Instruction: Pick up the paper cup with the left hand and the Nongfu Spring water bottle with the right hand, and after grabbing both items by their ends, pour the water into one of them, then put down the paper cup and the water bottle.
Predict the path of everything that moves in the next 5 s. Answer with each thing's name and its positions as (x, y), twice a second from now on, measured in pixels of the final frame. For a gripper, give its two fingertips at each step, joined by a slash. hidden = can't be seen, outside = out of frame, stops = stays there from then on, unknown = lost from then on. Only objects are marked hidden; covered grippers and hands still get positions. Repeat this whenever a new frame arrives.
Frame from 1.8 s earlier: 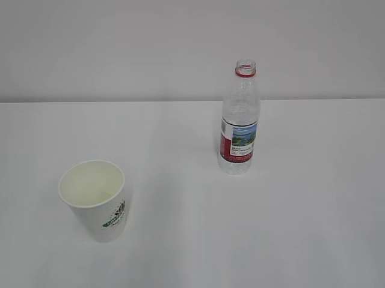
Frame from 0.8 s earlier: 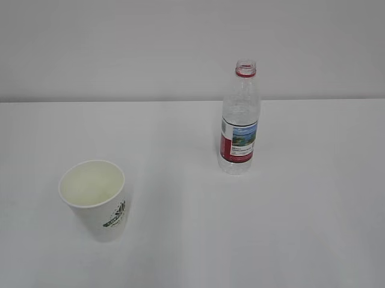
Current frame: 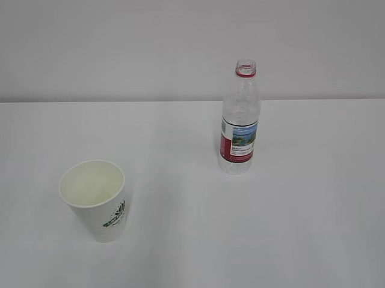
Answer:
robot's left gripper: outside outside outside outside outside outside outside outside outside/(5, 169) outside/(17, 175) outside/(31, 183)
robot's right gripper: outside outside outside outside outside outside (367, 97)/outside (350, 122)/outside (345, 155)/(384, 143) (323, 201)/(356, 186) (322, 200)/(355, 184)

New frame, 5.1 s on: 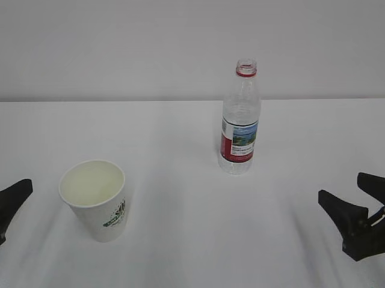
robot's left gripper: outside/(32, 183) outside/(32, 183) (9, 192)/(40, 203) (10, 195)/(41, 206) (11, 195)/(41, 206) stops
robot's right gripper: (321, 197)/(354, 181) (297, 193)/(326, 175) (280, 184)/(308, 164) (266, 172)/(294, 154) (257, 165)/(283, 149) (249, 159)/(273, 144) (242, 151)/(264, 135) (223, 152)/(244, 136) (219, 149)/(240, 134) (219, 143)/(239, 129) (218, 145)/(233, 133)

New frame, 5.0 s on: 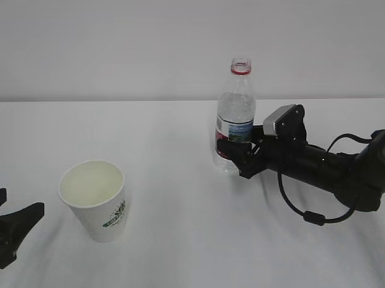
clear water bottle with red label: (235, 117) (231, 121) (234, 115) (250, 112) (276, 115) (310, 130) (320, 145) stops
robot's left gripper: (14, 195)/(43, 207) (14, 195)/(43, 207) (14, 195)/(43, 207) (14, 195)/(44, 207) (15, 195)/(45, 207) (27, 199)/(54, 215) (42, 208)/(66, 230) (44, 213)/(70, 238) (54, 208)/(80, 234) (61, 209)/(86, 233) (69, 209)/(92, 234)
robot's right gripper: (219, 144)/(234, 132) (216, 147)/(230, 134) (217, 142)/(231, 128) (231, 144)/(247, 129) (249, 149)/(269, 133) (278, 166)/(301, 150) (288, 181)/(312, 165) stops

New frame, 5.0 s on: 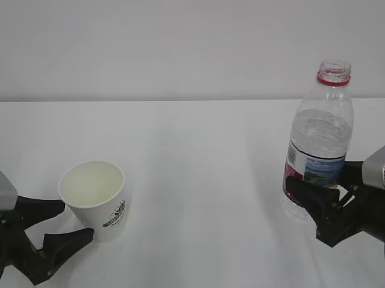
white paper cup: (94, 200) (97, 199) (99, 198) (100, 196) (103, 193) (113, 190) (115, 190) (116, 190) (116, 189) (114, 197) (113, 203)
clear water bottle with red label: (319, 145) (319, 145) (319, 146) (319, 146) (319, 146) (319, 146) (319, 146) (319, 146) (319, 146) (317, 147) (312, 150)
robot's left gripper: (69, 209)/(92, 234) (76, 200)/(98, 225) (87, 198)/(109, 224) (92, 207)/(114, 231) (103, 195)/(124, 218) (117, 197)/(138, 219) (117, 197)/(137, 218) (119, 199)/(136, 217) (121, 190)/(138, 208) (116, 212)/(131, 232) (123, 204)/(135, 232)
robot's right gripper: (288, 181)/(312, 165) (287, 181)/(312, 166) (287, 182)/(312, 165) (287, 182)/(312, 166) (287, 182)/(311, 166) (287, 182)/(311, 166) (287, 182)/(311, 166) (287, 182)/(311, 166) (287, 182)/(311, 166) (287, 182)/(311, 166) (282, 187)/(305, 169)

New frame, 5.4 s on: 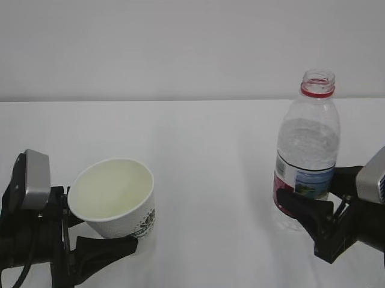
white paper cup: (114, 205) (130, 218) (146, 228) (165, 231) (178, 227) (177, 225) (183, 207) (184, 200) (188, 195) (189, 192) (189, 189)
clear water bottle with red label: (307, 154) (300, 162) (297, 166) (293, 169) (290, 164) (283, 150) (272, 135) (269, 118) (254, 115) (251, 110) (252, 105)
robot's left gripper: (126, 210)/(135, 242) (141, 224)/(149, 260) (157, 236)/(166, 275) (170, 240)/(181, 282) (181, 232)/(193, 272) (180, 232)/(193, 272) (184, 215)/(198, 252) (182, 206)/(198, 239) (185, 204)/(201, 235) (186, 203)/(202, 234) (186, 201)/(203, 232)
robot's right gripper: (279, 192)/(301, 173) (273, 201)/(293, 179) (271, 206)/(290, 182) (268, 210)/(287, 185) (267, 207)/(285, 181) (260, 192)/(277, 166) (256, 177)/(273, 150) (255, 150)/(272, 121) (250, 157)/(264, 126) (253, 140)/(265, 106) (260, 130)/(271, 96)

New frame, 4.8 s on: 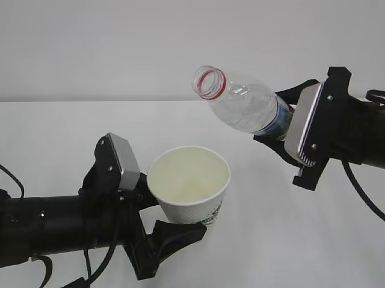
clear water bottle with red label: (251, 107) (252, 105) (252, 106) (254, 100) (254, 96) (254, 94) (254, 95) (254, 94) (254, 91) stops
robot's left gripper: (186, 202)/(203, 233) (188, 198)/(205, 229) (189, 198)/(205, 229) (189, 197)/(205, 228) (189, 197)/(205, 228) (190, 199)/(206, 230) (191, 201)/(207, 234) (192, 201)/(207, 234) (192, 201)/(207, 234) (192, 201)/(208, 235) (193, 209)/(207, 244)
robot's right gripper: (257, 134)/(268, 100) (263, 127)/(273, 92) (266, 124)/(275, 89) (268, 115)/(277, 79) (267, 105)/(276, 69) (269, 100)/(277, 64) (269, 97)/(276, 60) (268, 93)/(275, 56) (268, 89)/(275, 53) (269, 89)/(275, 52) (271, 87)/(278, 50)

